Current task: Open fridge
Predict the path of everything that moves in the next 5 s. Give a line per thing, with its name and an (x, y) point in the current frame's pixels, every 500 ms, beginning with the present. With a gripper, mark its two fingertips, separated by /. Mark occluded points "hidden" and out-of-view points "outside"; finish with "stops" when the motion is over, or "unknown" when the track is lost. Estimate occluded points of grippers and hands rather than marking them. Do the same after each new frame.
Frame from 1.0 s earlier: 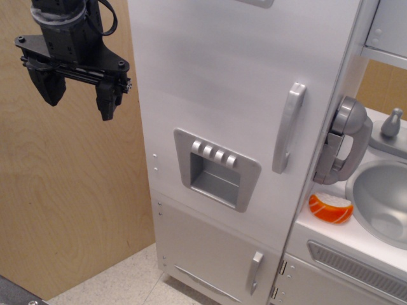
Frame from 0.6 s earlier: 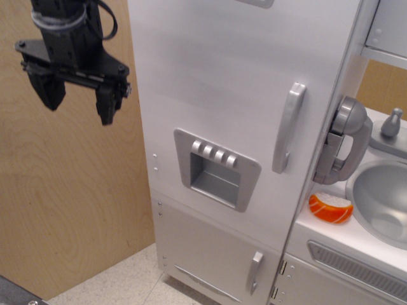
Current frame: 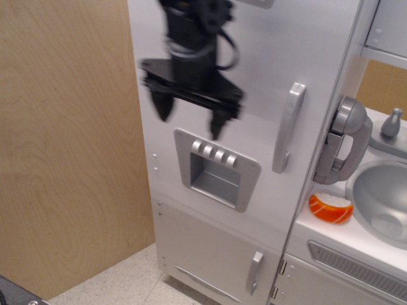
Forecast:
white fridge door with ice dispenser: (231, 109) (231, 109) (231, 109) (229, 111) (214, 119) (192, 127) (179, 130) (174, 131) (174, 131) (174, 131) (148, 129)
black two-finger gripper: (164, 121)/(215, 139) (239, 126)/(286, 149) (257, 126)/(294, 144) (265, 138)/(283, 146) (222, 155)/(239, 165) (169, 159)/(185, 170) (140, 191)/(171, 228) (170, 237)/(211, 288) (237, 227)/(278, 275) (217, 189)/(258, 231) (168, 175)/(210, 213)

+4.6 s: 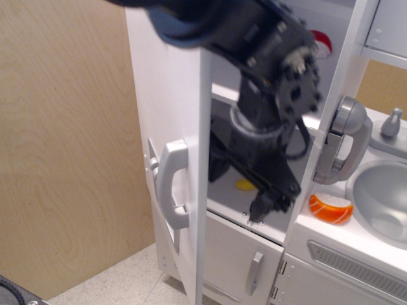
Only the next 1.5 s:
white fridge door with ice dispenser: (174, 131) (142, 129) (109, 127) (76, 125)
black two-finger gripper: (212, 181)/(254, 222) (157, 174)/(199, 210) (101, 167)/(145, 199) (45, 160)/(91, 187)

